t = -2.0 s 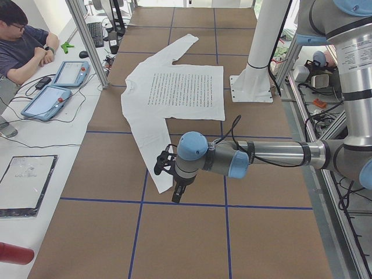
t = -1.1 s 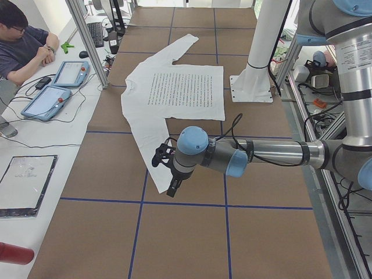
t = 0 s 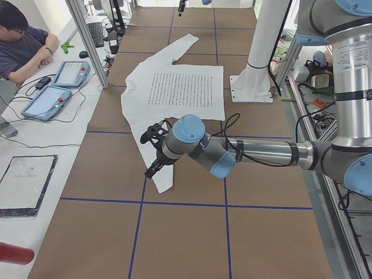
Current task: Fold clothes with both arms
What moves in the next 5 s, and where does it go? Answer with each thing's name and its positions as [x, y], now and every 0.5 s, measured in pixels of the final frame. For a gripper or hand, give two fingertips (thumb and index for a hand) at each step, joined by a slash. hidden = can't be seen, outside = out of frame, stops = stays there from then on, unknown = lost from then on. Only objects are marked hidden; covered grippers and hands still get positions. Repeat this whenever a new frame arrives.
hand on the left: [48, 51]/[50, 55] [48, 50]/[50, 54] [47, 50]/[50, 54] [47, 50]/[50, 54] [47, 50]/[49, 54] [50, 52]/[53, 56] [54, 55]/[57, 58] [56, 56]/[59, 59] [56, 56]/[59, 60] stops
hand on the right: [44, 59]/[41, 65] [44, 58]/[41, 65] [44, 58]/[41, 65] [44, 58]/[41, 65] [44, 58]/[41, 65] [45, 57]/[44, 63] [46, 56]/[46, 62] [46, 56]/[48, 62] [46, 56]/[48, 62] [47, 53]/[50, 58] [52, 45]/[56, 48]
robot's right gripper: [180, 18]/[179, 14] [183, 32]/[184, 28] [184, 35]/[185, 32] [186, 36]/[186, 33] [188, 37]/[187, 34] [188, 37]/[188, 35] [188, 37]/[188, 36] [180, 34]/[180, 33] [163, 28]/[164, 28] [153, 30]/[153, 30] [139, 50]/[139, 50]

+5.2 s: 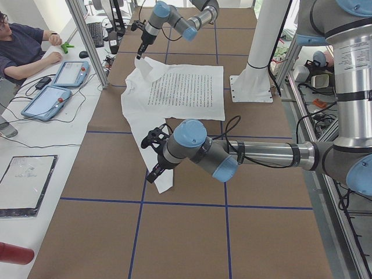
hand on the left: [59, 53]/[62, 58] [59, 51]/[62, 54] [60, 48]/[63, 51] [60, 47]/[63, 50] [60, 47]/[63, 50] [60, 47]/[63, 50] [58, 46]/[61, 49] [52, 43]/[55, 47] [49, 44]/[51, 48] [47, 47]/[49, 50] [45, 49]/[48, 52]
hand on the right: [53, 42]/[58, 45] [73, 49]/[78, 51] [92, 55]/[97, 58] [101, 58]/[105, 61] [101, 58]/[105, 61] [101, 58]/[106, 60] [92, 55]/[97, 57] [63, 45]/[65, 49] [52, 44]/[54, 48] [50, 47]/[52, 51] [49, 48]/[51, 53]
robot's left gripper: [150, 178]/[165, 163] [150, 178]/[164, 163] [150, 178]/[164, 162] [146, 170]/[161, 156] [153, 165]/[165, 149] [160, 174]/[167, 158] [163, 185]/[167, 171] [163, 188]/[167, 176] [166, 188]/[169, 175] [167, 187]/[171, 176] [169, 179]/[169, 178]
robot's right gripper: [138, 59]/[138, 59] [144, 78]/[145, 76] [144, 80]/[149, 73] [137, 64]/[142, 56] [142, 36]/[143, 30] [154, 21]/[153, 16] [156, 20]/[155, 15] stops

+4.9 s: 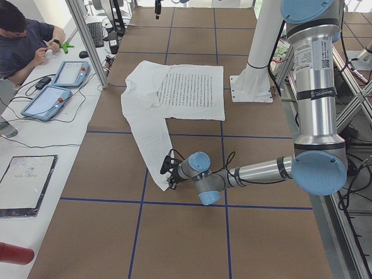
white long-sleeve printed shirt: [165, 105] [166, 103] [166, 101] [168, 95] [169, 93] [170, 92] stops
robot's left gripper: [168, 181]/[169, 179] [165, 161]/[165, 160] [156, 125]/[156, 124] [147, 85]/[147, 85] [146, 59]/[146, 59] [156, 55]/[156, 54] [170, 61]/[171, 56] [167, 66]/[171, 55] [151, 80]/[160, 70] [143, 91]/[154, 82] [144, 93]/[155, 84]
robot's right gripper: [157, 20]/[156, 15] [158, 20]/[157, 15] [159, 20]/[158, 15] [159, 20]/[158, 15] [159, 21]/[159, 15] [160, 21]/[159, 15] [160, 21]/[159, 16] [161, 29]/[160, 23] [162, 46]/[161, 40] [159, 67]/[160, 59] [161, 79]/[162, 68]

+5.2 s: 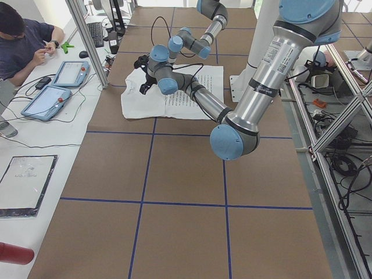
robot's left gripper: [144, 93]/[155, 84] [145, 94]/[155, 84] [145, 93]/[155, 84] [145, 93]/[156, 83] [152, 93]/[160, 82] [180, 99]/[185, 86] [205, 112]/[206, 100] [219, 120]/[219, 109] [221, 120]/[221, 114] stops
robot's right gripper: [163, 80]/[163, 70] [165, 79]/[165, 68] [163, 74]/[161, 63] [156, 62]/[152, 52] [162, 53]/[159, 44] [183, 48]/[183, 41] [202, 52]/[203, 45] [205, 53]/[205, 47] stops

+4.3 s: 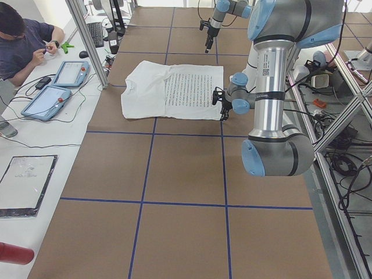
hand on the left: [43, 50]/[46, 51] [44, 50]/[48, 52] [45, 50]/[49, 52] [45, 50]/[49, 52] [44, 50]/[48, 51] [45, 50]/[48, 51] [47, 50]/[50, 52] [49, 50]/[52, 53] [44, 39]/[47, 42] [38, 27]/[42, 29] [32, 15]/[37, 17]
hand on the right: [46, 49]/[49, 54] [46, 49]/[49, 54] [46, 49]/[48, 55] [46, 49]/[48, 54] [45, 48]/[48, 53] [45, 48]/[48, 53] [45, 49]/[47, 54] [45, 50]/[47, 55] [40, 53]/[40, 59] [33, 56]/[33, 63] [27, 60]/[26, 68]
robot's left gripper: [221, 120]/[221, 114] [220, 119]/[221, 114] [220, 117]/[220, 117] [220, 108]/[220, 108] [221, 102]/[221, 102] [218, 103]/[218, 103] [217, 103]/[217, 103] [217, 104]/[217, 103] [217, 104]/[217, 104] [217, 103]/[217, 103] [227, 87]/[227, 86]
robot's right gripper: [206, 53]/[206, 47] [206, 53]/[206, 47] [207, 54]/[206, 48] [210, 57]/[210, 51] [213, 62]/[213, 57] [216, 65]/[216, 60] [219, 68]/[218, 63] [221, 70]/[220, 66] [221, 69]/[220, 67] [220, 65]/[220, 65] [223, 49]/[223, 49]

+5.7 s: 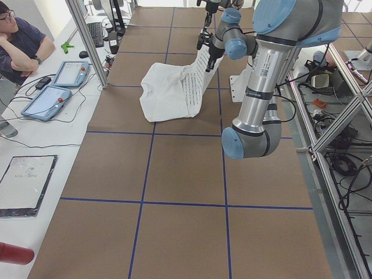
white long-sleeve printed shirt: [176, 88] [172, 90] [169, 91] [166, 92] [166, 93] [166, 93] [166, 93] [166, 93] [165, 94] [163, 95] [161, 97]
hand on the left: [6, 35]/[2, 32] [8, 33]/[5, 29] [10, 30]/[9, 25] [12, 28]/[13, 22] stops
robot's left gripper: [207, 72]/[207, 72] [173, 77]/[173, 77] [153, 89]/[153, 89] [145, 106]/[145, 106] [146, 113]/[146, 113] [149, 111]/[153, 105] [170, 115]/[175, 104] [183, 119]/[187, 107] [187, 119]/[190, 110] [186, 116]/[186, 114] [166, 121]/[167, 121]
robot's right gripper: [204, 32]/[204, 32] [180, 32]/[180, 31] [158, 47]/[158, 46] [151, 57]/[151, 57] [152, 60]/[152, 60] [151, 61]/[152, 54] [155, 56]/[156, 49] stops

